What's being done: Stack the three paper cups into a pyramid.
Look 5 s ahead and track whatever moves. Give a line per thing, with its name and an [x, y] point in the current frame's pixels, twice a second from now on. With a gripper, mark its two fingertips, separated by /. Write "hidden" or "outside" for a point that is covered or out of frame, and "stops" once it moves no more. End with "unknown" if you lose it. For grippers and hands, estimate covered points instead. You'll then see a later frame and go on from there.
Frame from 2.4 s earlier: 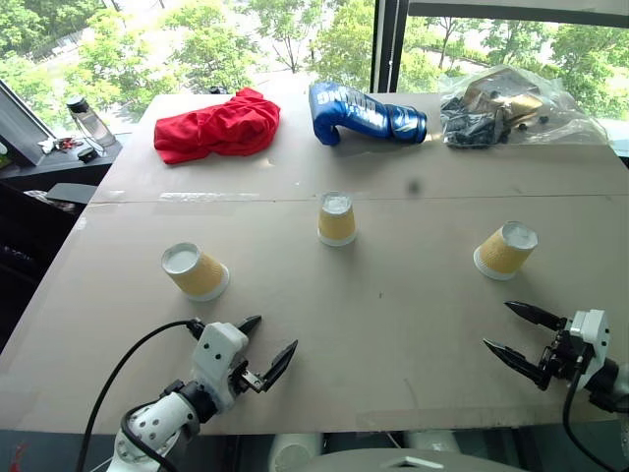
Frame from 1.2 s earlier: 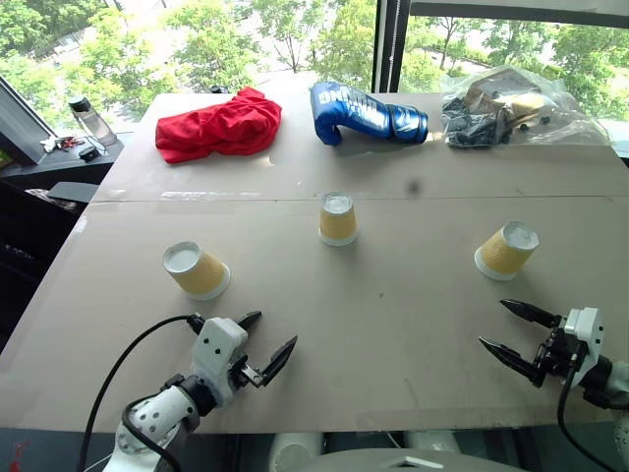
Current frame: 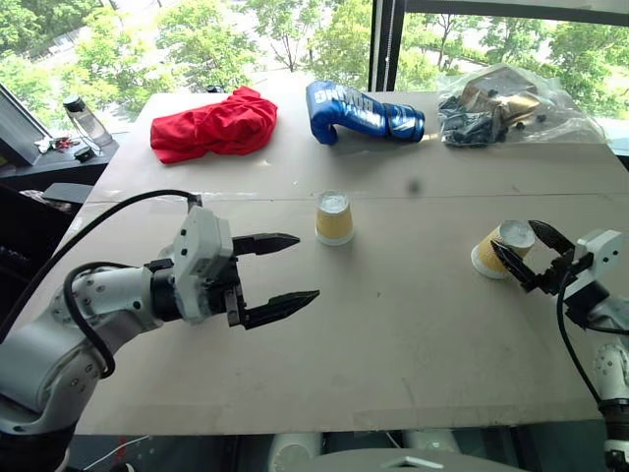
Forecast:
yellow paper cup: [505, 251] [482, 247] [453, 243] [417, 235] stops
yellow paper cup: [336, 218] [336, 218] [336, 218] [336, 218] [336, 218] [336, 218] [336, 218] [339, 219] [341, 219] [360, 227] [372, 229]
left gripper: [300, 240]/[319, 292] [293, 241]/[315, 291] [282, 244]/[306, 290] [270, 246]/[297, 288] [279, 234]/[310, 269] [289, 223]/[323, 251] [299, 211]/[336, 234] [315, 204]/[348, 221] [332, 197]/[360, 207] [354, 204]/[381, 219] [369, 205]/[393, 223]
right gripper: [528, 221]/[490, 240] [497, 218]/[463, 237] [466, 214]/[434, 234] [429, 206]/[399, 226] [440, 208]/[413, 234] [451, 209]/[426, 241] [467, 215]/[444, 253] [485, 229]/[460, 269] [502, 242]/[477, 286] stops

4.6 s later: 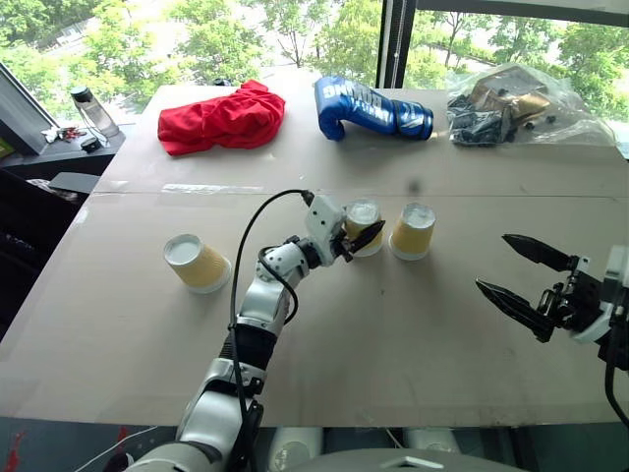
yellow paper cup: [198, 264] [198, 264] [198, 264] [198, 264] [198, 264] [198, 264] [198, 264] [198, 263] [200, 262] [230, 199] [371, 156]
left gripper: [359, 205]/[385, 220] [371, 206]/[395, 223] [371, 206]/[395, 223] [370, 201]/[398, 227] [349, 193]/[382, 223] [257, 209]/[306, 229] [163, 253]/[224, 254] [159, 257]/[213, 252] [172, 249]/[211, 242] [200, 182]/[244, 185] [354, 121]/[386, 147]
right gripper: [501, 236]/[476, 280] [501, 240]/[476, 284] [502, 239]/[476, 283] [503, 240]/[476, 284] [498, 242]/[474, 287] [481, 240]/[463, 288] [464, 243]/[456, 295] [462, 248]/[455, 304] [458, 246]/[449, 304] [467, 236]/[453, 290] [502, 237]/[480, 282]

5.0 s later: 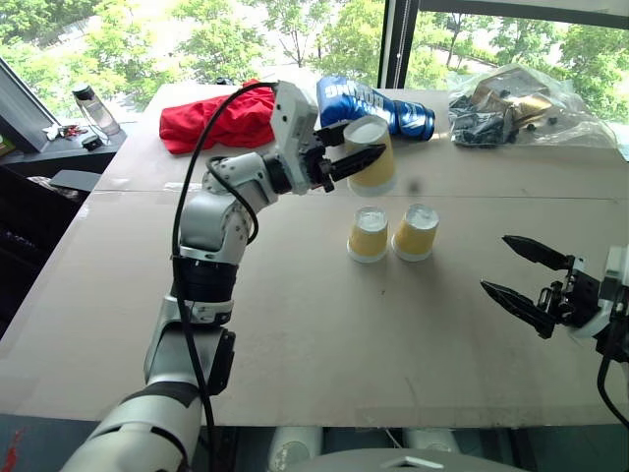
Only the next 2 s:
yellow paper cup: [371, 156] [401, 191] [404, 196] stops
left gripper: [354, 121]/[386, 147] [399, 155]/[421, 184] [403, 160]/[424, 193] [407, 142]/[426, 182] [309, 231]/[331, 265]
right gripper: [502, 237]/[480, 282] [504, 244]/[479, 286] [505, 242]/[478, 285] [505, 237]/[478, 281] [499, 250]/[474, 290]

